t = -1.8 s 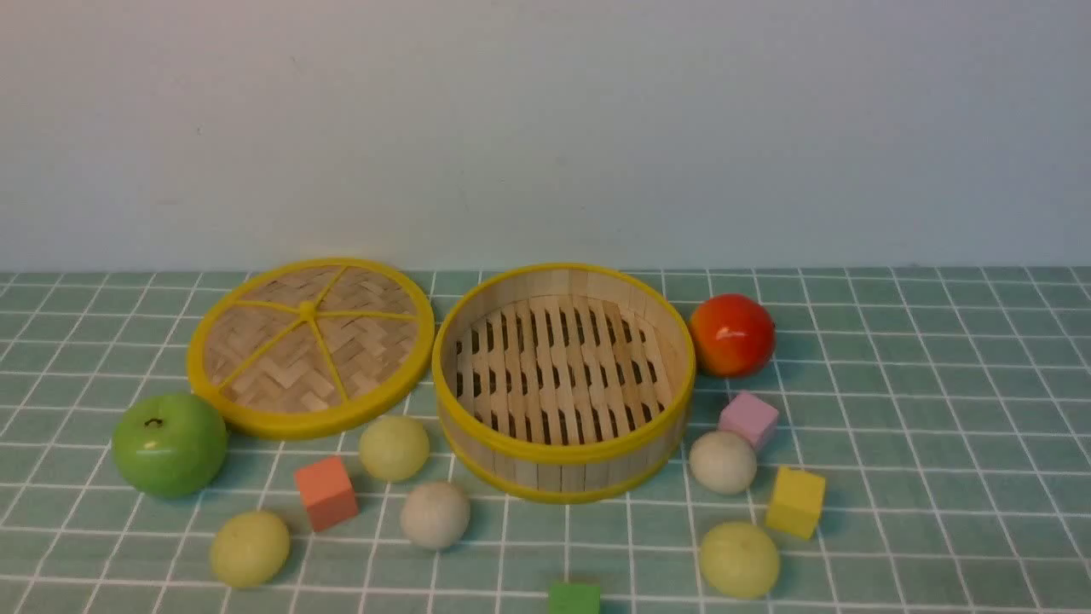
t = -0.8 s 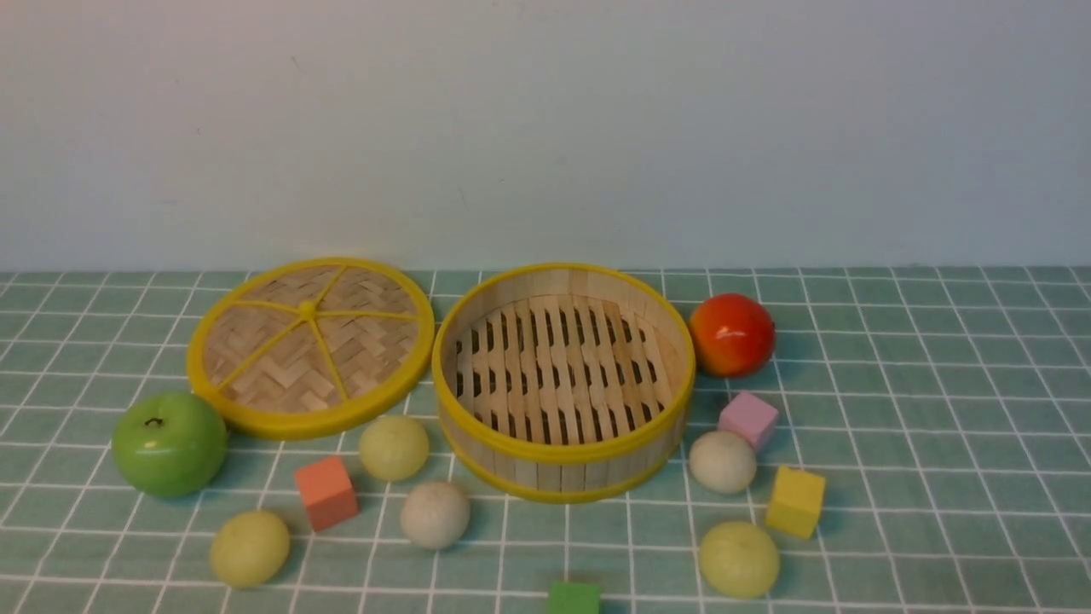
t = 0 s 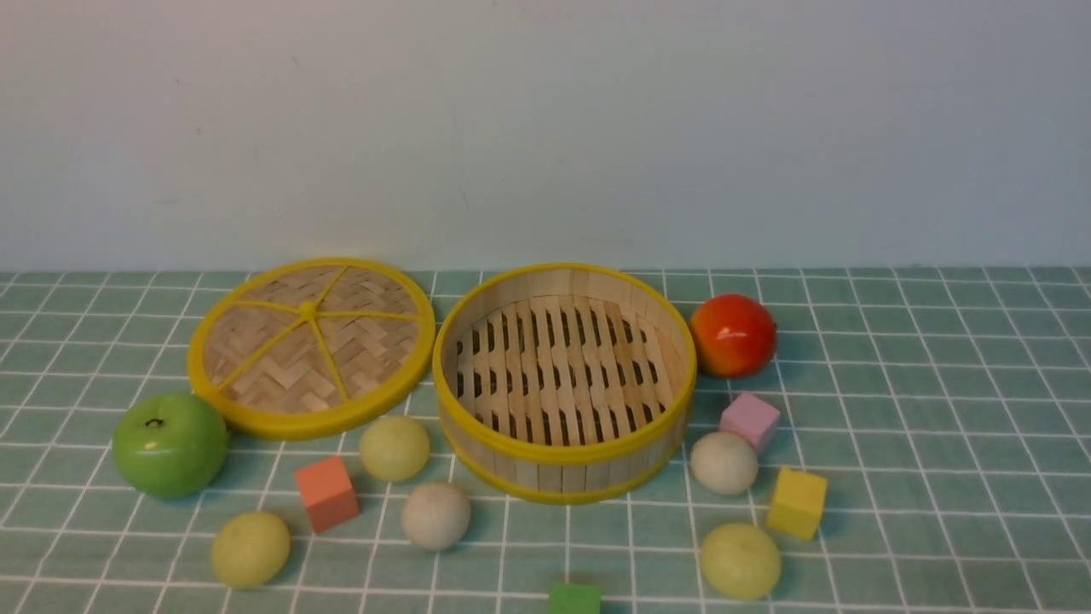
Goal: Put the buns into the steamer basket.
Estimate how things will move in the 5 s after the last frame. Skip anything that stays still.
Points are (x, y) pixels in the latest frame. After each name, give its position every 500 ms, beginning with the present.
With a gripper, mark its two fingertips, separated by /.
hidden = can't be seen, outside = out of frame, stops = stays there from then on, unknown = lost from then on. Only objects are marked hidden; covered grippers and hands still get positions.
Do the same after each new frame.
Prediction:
yellow-green bun: (251, 549) (251, 549) (251, 549) (251, 549) (251, 549) (253, 546) (293, 496) (357, 415) (421, 334) (491, 322) (508, 330)
robot's left gripper: outside outside outside outside/(21, 516) (211, 501)/(251, 491) (220, 536)/(258, 528) (237, 535)/(265, 529) (232, 520)/(232, 520) (352, 297)/(352, 297) (512, 312)/(512, 311) (479, 317)/(503, 310)

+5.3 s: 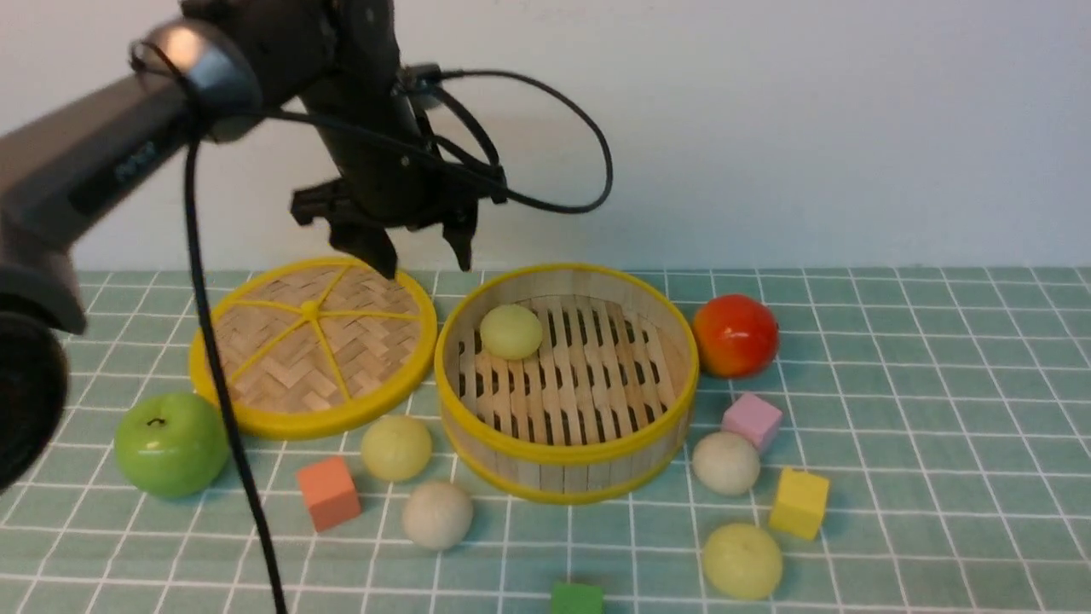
yellow-green bun: (395, 449) (395, 449) (395, 449) (395, 454) (393, 442) (407, 380) (492, 365) (514, 387) (523, 385) stops
robot's left gripper: (403, 273)/(469, 265) (262, 382)/(330, 381) (375, 421)/(406, 422) (392, 445)/(423, 445) (401, 446)/(410, 447) (387, 339)/(387, 339) (503, 343)/(504, 343) (508, 377)/(519, 373) (451, 281)/(517, 270) (370, 441)/(444, 443) (411, 487)/(469, 495)

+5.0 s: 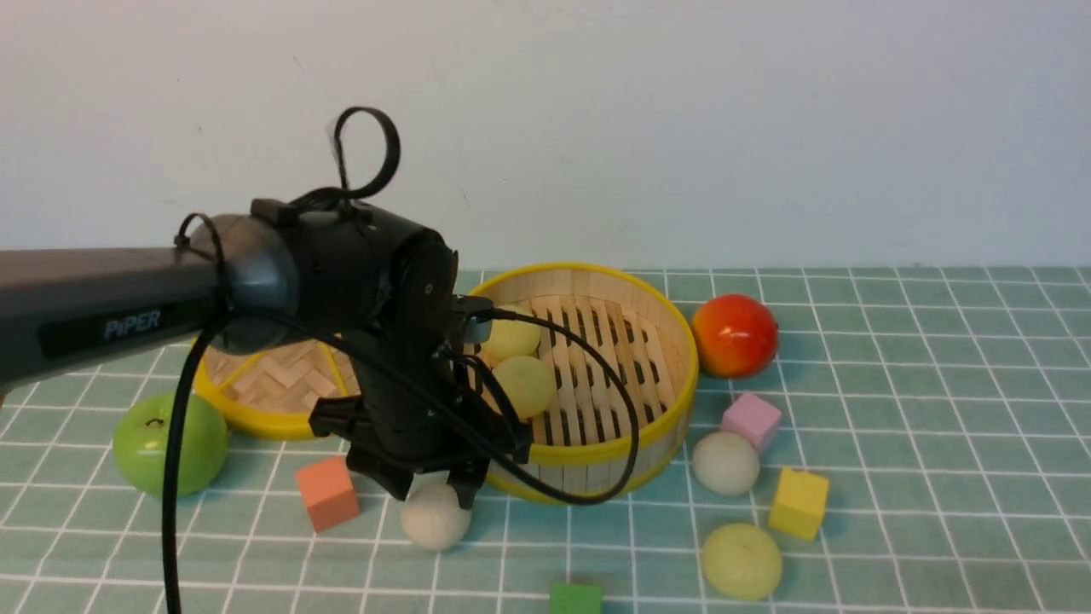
white bun: (436, 515) (436, 518) (430, 496) (449, 438) (514, 386) (579, 335) (604, 314) stops
robot's left gripper: (411, 487)/(469, 495) (425, 499)/(462, 502) (432, 497)/(437, 498) (453, 309)/(454, 309) (603, 298)/(605, 298) (567, 279)/(608, 276) (432, 80)/(486, 82) (158, 310)/(158, 310) outside outside outside

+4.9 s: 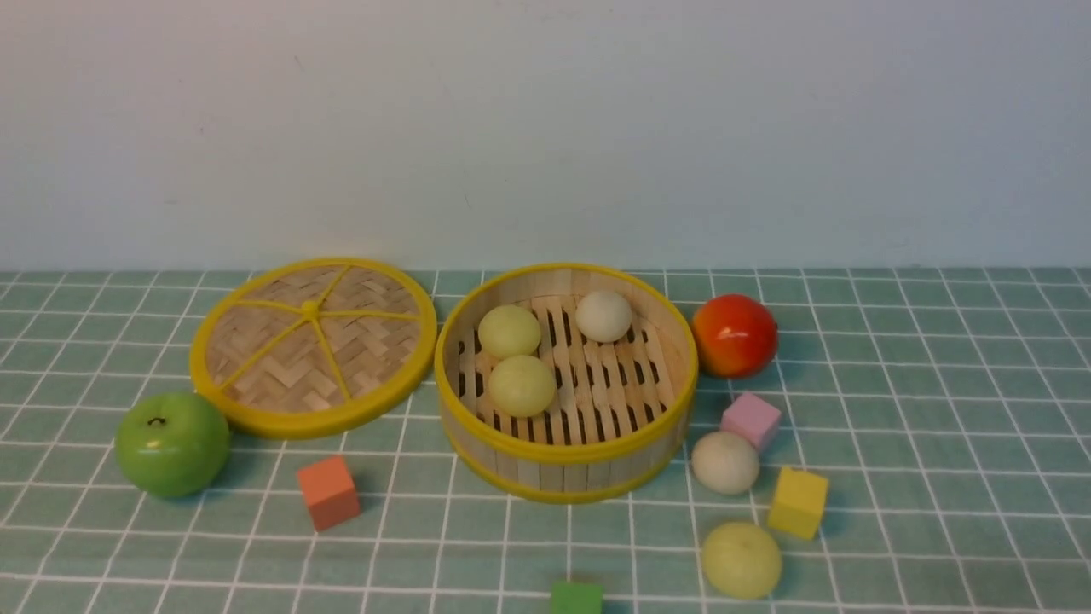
robot's right gripper: outside outside outside outside outside outside (1035, 412)/(1077, 423) (725, 460)/(756, 454) (702, 425)/(732, 419) (699, 457)/(729, 452) (725, 459)/(727, 459)

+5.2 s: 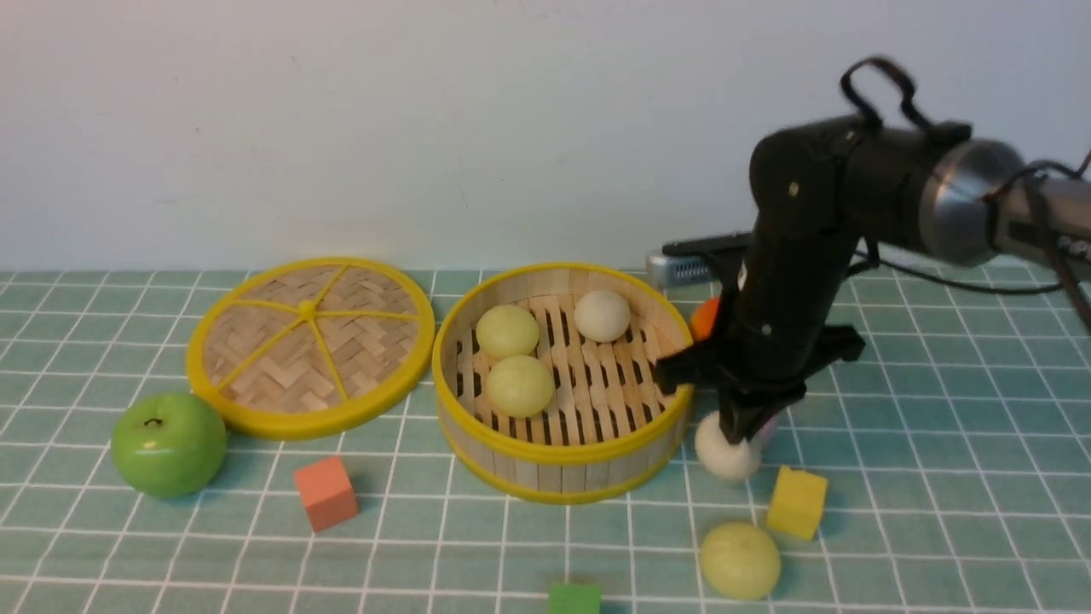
white bun: (728, 445) (612, 347) (577, 357) (575, 367) stops
yellow-green bun: (740, 559) (740, 559) (740, 559) (740, 559) (740, 559) (741, 560) (732, 502) (643, 370) (624, 365) (626, 391) (626, 391)
robot's right gripper: (729, 437)/(732, 437) (606, 297)/(609, 297) (583, 358)/(592, 358) (650, 274)/(704, 263) (710, 555)/(751, 542) (711, 556)/(748, 541) (737, 522)/(739, 521) (632, 305)/(635, 305) (621, 369)/(633, 364) (637, 376)/(669, 362) (794, 314)/(795, 314)

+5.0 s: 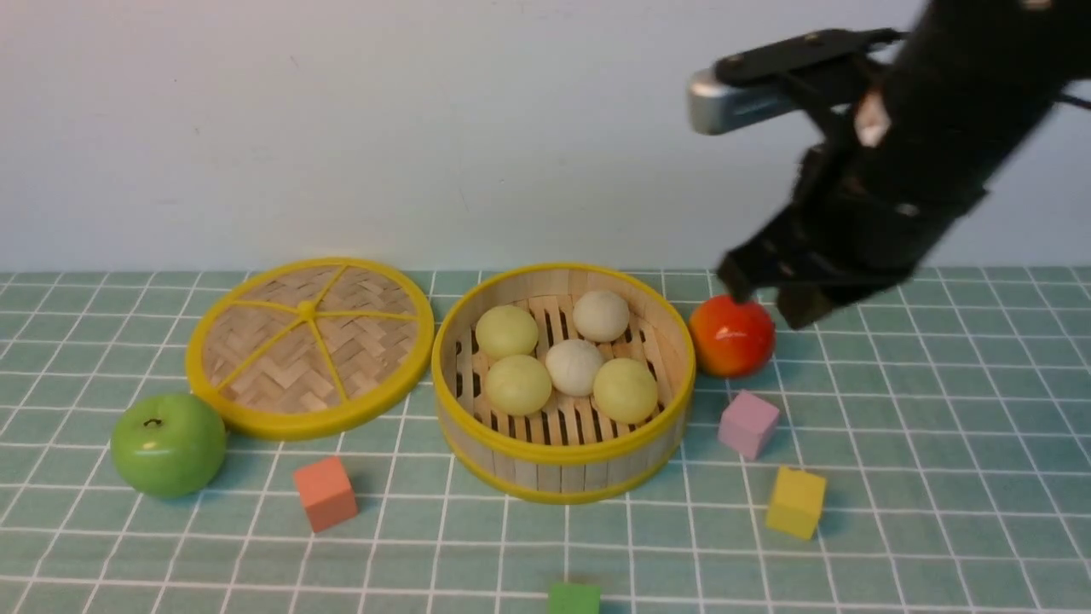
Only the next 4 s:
robot's right gripper: (794, 314)/(795, 314) (934, 404)/(934, 404) outside outside outside outside stops

